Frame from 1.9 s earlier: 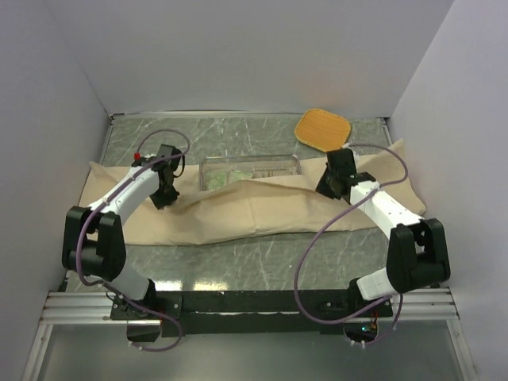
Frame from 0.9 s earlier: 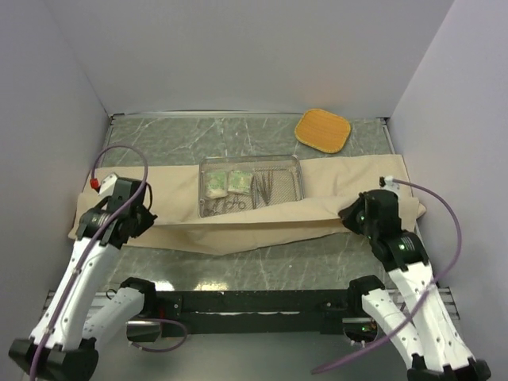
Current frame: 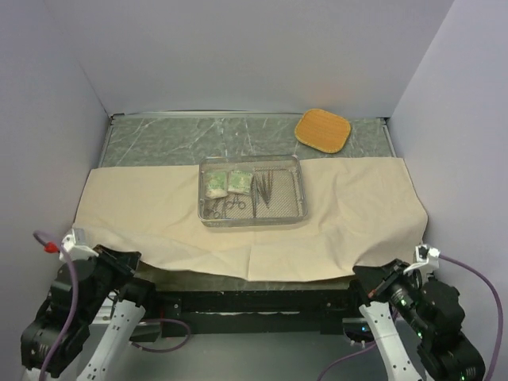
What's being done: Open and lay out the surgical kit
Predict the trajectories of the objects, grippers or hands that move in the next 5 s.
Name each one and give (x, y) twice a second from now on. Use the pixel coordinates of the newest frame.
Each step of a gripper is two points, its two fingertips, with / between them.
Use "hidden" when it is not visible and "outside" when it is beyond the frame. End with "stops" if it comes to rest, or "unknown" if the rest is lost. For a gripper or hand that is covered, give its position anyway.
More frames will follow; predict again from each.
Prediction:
beige cloth wrap: (252, 217) (250, 228) (248, 230) (248, 230) (248, 230) (248, 230) (248, 230) (248, 228) (249, 224) (250, 221) (251, 219)
wire mesh instrument tray: (252, 190) (252, 190) (252, 190) (252, 190) (252, 190) (252, 190) (252, 190) (251, 186) (251, 181) (252, 175) (253, 171)
robot's left gripper: (136, 254)/(139, 252) (124, 255)/(140, 240) (158, 209)/(181, 193) (163, 188)/(185, 176) (161, 196)/(182, 183) (159, 195)/(180, 182) (160, 196)/(173, 189) (171, 184)/(171, 184) (173, 172)/(173, 172) (158, 177)/(176, 169) (154, 192)/(172, 181)
robot's right gripper: (354, 264)/(356, 265) (350, 264)/(367, 267) (321, 214)/(344, 225) (308, 178)/(329, 190) (317, 180)/(334, 193) (328, 180)/(347, 194) (332, 192)/(348, 201) (337, 192)/(337, 192) (337, 179)/(337, 179) (343, 174)/(355, 182) (351, 186)/(362, 198)

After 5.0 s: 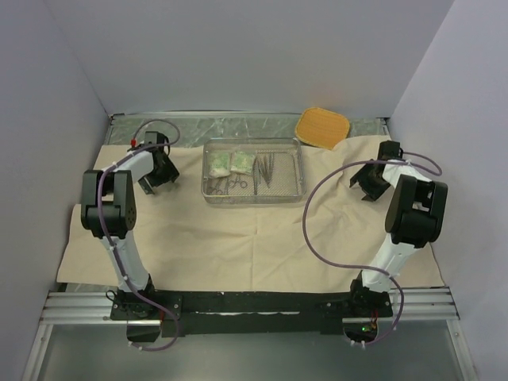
orange woven tray: (322, 129) (322, 129) (322, 129) (322, 129) (322, 129) (321, 129) (320, 129) (320, 133) (319, 137) (320, 138) (321, 140)
robot's left gripper: (153, 193)/(172, 182) (141, 203)/(158, 191) (140, 208)/(159, 195) (144, 204)/(164, 191) stops
robot's right gripper: (351, 187)/(363, 199) (359, 203)/(370, 217) (351, 162)/(363, 175) (336, 144)/(344, 159) (351, 142)/(357, 160) (340, 129)/(345, 146) (329, 130)/(332, 147) (325, 124)/(326, 140) (328, 130)/(332, 143) (334, 128)/(346, 142) (318, 135)/(332, 147)

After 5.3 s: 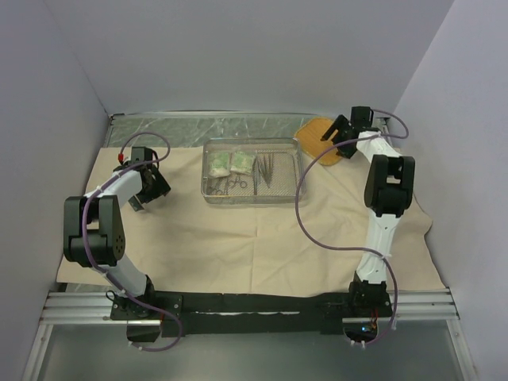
orange woven tray: (322, 141) (331, 153) (336, 162) (343, 174) (353, 190) (355, 190) (354, 190) (353, 189) (353, 187) stops
robot's left gripper: (144, 207)/(163, 195) (145, 207)/(164, 195) (145, 207)/(165, 195) (145, 206)/(165, 195) (145, 206)/(165, 194) (145, 205)/(165, 193) (145, 203)/(164, 191) (145, 203)/(165, 191) (144, 196)/(164, 184) (147, 184)/(167, 173) (152, 167)/(170, 157)
robot's right gripper: (323, 141)/(338, 154) (353, 167)/(368, 182) (331, 159)/(347, 172) (334, 178)/(351, 192) (353, 192)/(370, 209) (349, 154)/(366, 169) (358, 149)/(374, 158) (362, 160)/(367, 162) (365, 156)/(365, 156) (356, 146)/(369, 155) (317, 158)/(332, 165)

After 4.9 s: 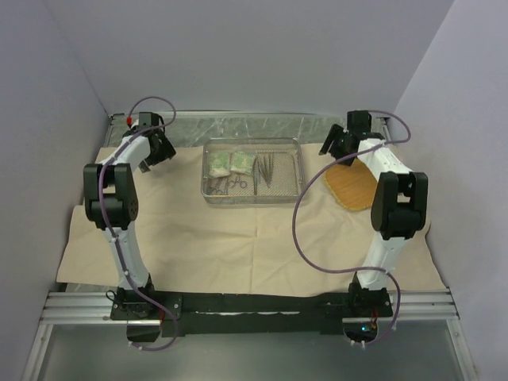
wire mesh instrument tray: (253, 171) (253, 171) (253, 171) (253, 171) (253, 171) (253, 171) (254, 171) (255, 177) (257, 183) stops
robot's left gripper: (151, 170)/(169, 159) (151, 166)/(168, 156) (142, 161)/(159, 150) (149, 182)/(172, 170) (172, 182)/(195, 172) (196, 188)/(217, 182) (203, 191)/(211, 189) (201, 194)/(205, 194) (197, 220)/(205, 219) (188, 201)/(211, 197) (197, 194)/(204, 193)
robot's right gripper: (321, 153)/(336, 161) (314, 172)/(330, 180) (317, 171)/(333, 179) (304, 190)/(322, 196) (300, 176)/(318, 182) (295, 182)/(310, 185) (298, 186)/(303, 186) (300, 196)/(305, 196) (299, 211)/(305, 211) (294, 196)/(315, 198) (310, 187)/(330, 192)

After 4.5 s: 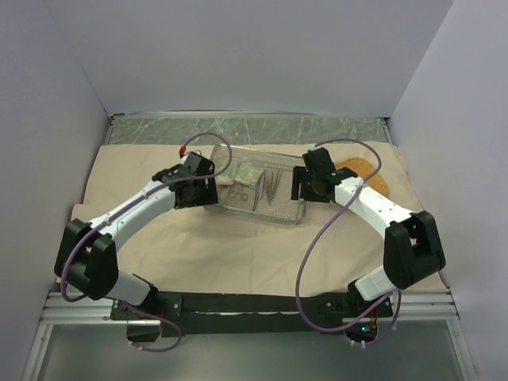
wire mesh instrument tray: (258, 184) (256, 186) (254, 189) (251, 190) stops
orange woven tray: (359, 183) (357, 184) (356, 184) (353, 185) (347, 189) (343, 190) (341, 191) (333, 195) stops
robot's left gripper: (189, 205)/(212, 201) (196, 194)/(205, 193) (201, 204)/(203, 204) (188, 207)/(206, 206) (174, 198)/(196, 193) (169, 192)/(191, 185) (167, 188)/(189, 180) (161, 177)/(182, 167) (161, 175)/(178, 167) (164, 183)/(179, 177) (175, 178)/(175, 178)
robot's right gripper: (294, 197)/(314, 199) (308, 187)/(329, 193) (326, 182)/(345, 191) (322, 181)/(341, 189) (306, 187)/(323, 196) (345, 158)/(362, 170) (347, 173)/(364, 184) (358, 155)/(373, 168) (359, 167)/(375, 177) (355, 177)/(370, 184) (359, 178)/(359, 178)

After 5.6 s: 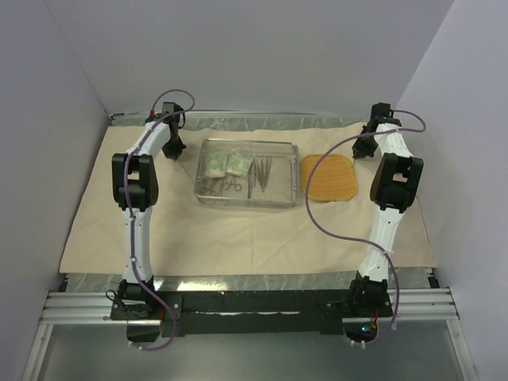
beige cloth wrap: (249, 202) (249, 191) (249, 191) (249, 191) (249, 192) (249, 193) stops
wire mesh instrument tray: (248, 173) (246, 161) stops
orange woven tray: (329, 177) (326, 167) stops
robot's left gripper: (175, 159)/(175, 159) (175, 148)/(176, 147) (149, 160)/(169, 148) (141, 206)/(162, 191) (145, 230)/(165, 213) (139, 245)/(158, 226) (138, 188)/(154, 170) (127, 203)/(139, 185) (115, 214)/(128, 193) (161, 215)/(184, 202) (179, 239)/(204, 233)
robot's right gripper: (355, 158)/(355, 158) (353, 146)/(354, 147) (358, 148)/(373, 160) (302, 197)/(324, 202) (291, 224)/(314, 227) (297, 234)/(321, 239) (337, 204)/(356, 220) (358, 213)/(371, 234) (355, 208)/(368, 229) (309, 210)/(331, 218) (306, 230)/(330, 237)

